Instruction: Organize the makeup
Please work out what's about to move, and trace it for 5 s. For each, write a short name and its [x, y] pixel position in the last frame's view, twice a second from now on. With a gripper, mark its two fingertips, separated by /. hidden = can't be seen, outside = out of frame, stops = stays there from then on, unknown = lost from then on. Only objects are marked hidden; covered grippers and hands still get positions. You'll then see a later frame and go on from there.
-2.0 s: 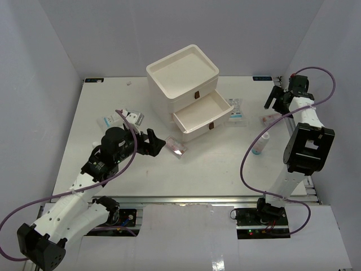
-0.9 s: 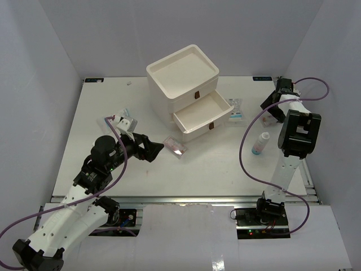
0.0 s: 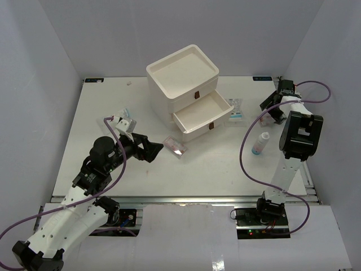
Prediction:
pink false eyelash box: [270, 119] [265, 122] [265, 123] [264, 124] [265, 125] [265, 124] [266, 124] [266, 124] [264, 125] [259, 122] [252, 115]
robot's right gripper: [263, 111]/[275, 122] [257, 116]/[270, 125] [253, 120]/[268, 128] [253, 116]/[269, 115] [260, 123]/[269, 111] [259, 127]/[265, 115] [259, 128]/[264, 115] [258, 128]/[264, 117] [258, 128]/[263, 120] [254, 128]/[260, 121] [247, 118]/[255, 109]

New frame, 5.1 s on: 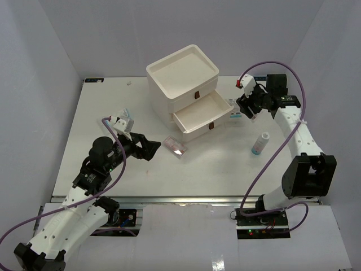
pink false eyelash box: [250, 113] hidden hidden [204, 111] stops
robot's left gripper: [145, 135]/[160, 142] [146, 136]/[161, 143] [151, 140]/[166, 146] [156, 148]/[170, 149] [158, 149]/[172, 140] [159, 151]/[172, 140] [162, 149]/[175, 139] [162, 150]/[174, 141] [160, 154]/[172, 143] [162, 155]/[175, 144] [163, 156]/[173, 147]
robot's right gripper: [241, 110]/[249, 100] [203, 113]/[205, 98] [203, 112]/[205, 94] [207, 107]/[216, 88] [219, 129]/[230, 115] [223, 128]/[234, 114] [225, 128]/[236, 114] stops

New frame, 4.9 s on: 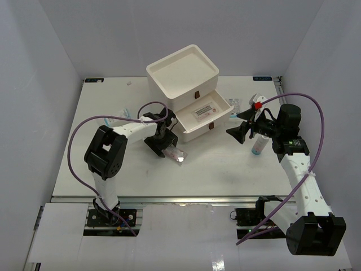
shiny clear pink makeup case: [174, 153] [172, 150] [173, 143] [192, 123] [202, 115] stops
robot's left gripper: [164, 156]/[174, 146] [158, 155]/[170, 147] [160, 137]/[174, 135] [184, 103]/[199, 108] [193, 97]/[206, 106] [194, 100]/[206, 109] [196, 102]/[209, 112] [198, 101]/[212, 112] [200, 84]/[211, 93] [186, 72]/[196, 78] [189, 81]/[198, 88]
robot's right gripper: [226, 129]/[237, 115] [230, 128]/[241, 114] [230, 130]/[241, 117] [231, 129]/[243, 116] [233, 128]/[244, 116] [234, 128]/[245, 116] [234, 130]/[245, 117] [233, 131]/[243, 118] [229, 140]/[234, 128] [218, 139]/[218, 135] [211, 143]/[211, 141]

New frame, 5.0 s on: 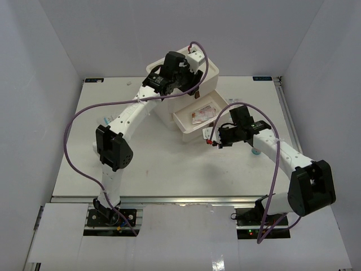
white drawer organizer: [183, 87] [183, 87] [181, 85] [177, 83] [168, 81] [167, 81] [168, 81] [170, 81] [176, 83] [180, 84] [181, 84]
white drawer with brown tab: [202, 115] [202, 114] [198, 111] [194, 107] [191, 102] [190, 101] [191, 102] [193, 103] [194, 107] [193, 111] [194, 111]
white drawer with brown tab: hidden hidden [184, 107] [181, 105] [175, 103] [174, 103] [175, 103] [177, 104] [180, 105] [183, 107] [183, 107]
pink false eyelash box: [204, 111] [204, 111] [201, 109] [197, 105] [192, 99] [191, 98] [192, 99] [193, 100] [195, 105] [196, 109] [196, 109]
shiny clear pink makeup case: [203, 116] [203, 115] [199, 112] [196, 108] [192, 102] [191, 101] [192, 101] [194, 102] [195, 108] [196, 112] [196, 111]
robot's left gripper: [189, 81]/[198, 88] [191, 82]/[197, 87] [192, 82]/[196, 86] [190, 80]/[193, 83] [183, 76]/[187, 79] [181, 74]/[191, 80] [185, 74]/[188, 75] [187, 75]/[189, 77] [191, 80]/[194, 82] [194, 82]/[195, 84] [194, 79]/[200, 85]
robot's right gripper: [211, 143]/[211, 141] [210, 141]/[210, 139] [201, 132]/[201, 131] [200, 127]/[200, 124] [201, 115]/[201, 112] [201, 110]/[202, 106] [207, 112]/[208, 107] [211, 114]/[214, 108] [213, 118]/[218, 106] [210, 121]/[211, 110] [211, 126]/[211, 118]

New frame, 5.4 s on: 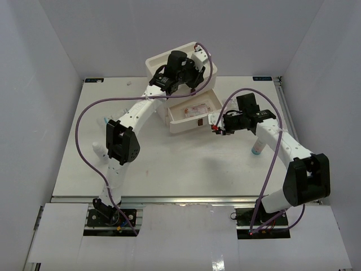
white drawer with brown tab: [195, 111] [195, 110] [189, 103] [185, 98] [182, 95] stops
white drawer with brown tab: [184, 107] [184, 107] [183, 106] [183, 106] [183, 106] [183, 106] [183, 106] [183, 106] [183, 106] [184, 106] [189, 112]
robot's left gripper: [201, 77]/[204, 80] [201, 78]/[204, 81] [198, 76]/[201, 79] [199, 77]/[201, 79] [199, 76]/[202, 79] [200, 77]/[203, 80] [200, 76]/[204, 80] [195, 66]/[206, 73] [154, 93]/[171, 101] [142, 117]/[159, 122] [143, 122]/[160, 125]
robot's right gripper: [212, 131]/[212, 126] [207, 124]/[207, 124] [203, 107]/[203, 106] [199, 103]/[199, 101] [195, 98]/[195, 98] [201, 105]/[201, 104] [196, 126]/[203, 115] [191, 123]/[202, 117] [189, 115]/[198, 113] [190, 111]/[193, 111] [200, 119]/[200, 119]

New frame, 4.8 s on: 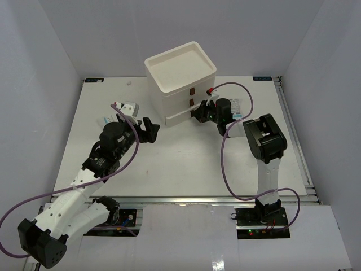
white drawer with brown tab: [184, 107] [192, 114] [195, 118] [198, 120] stops
robot's left gripper: [142, 121]/[159, 125] [147, 128]/[164, 129] [140, 122]/[156, 120] [127, 119]/[137, 107] [135, 112]/[148, 107] [139, 123]/[152, 126] [139, 124]/[151, 131] stops
robot's right gripper: [193, 113]/[193, 112] [207, 126]/[207, 126] [205, 125]/[212, 121] [211, 125]/[216, 116] [225, 125]/[231, 111] [247, 141]/[259, 125] [266, 156]/[281, 146] [258, 157]/[272, 146] [255, 151]/[269, 142] [253, 146]/[266, 138] [255, 142]/[262, 137]

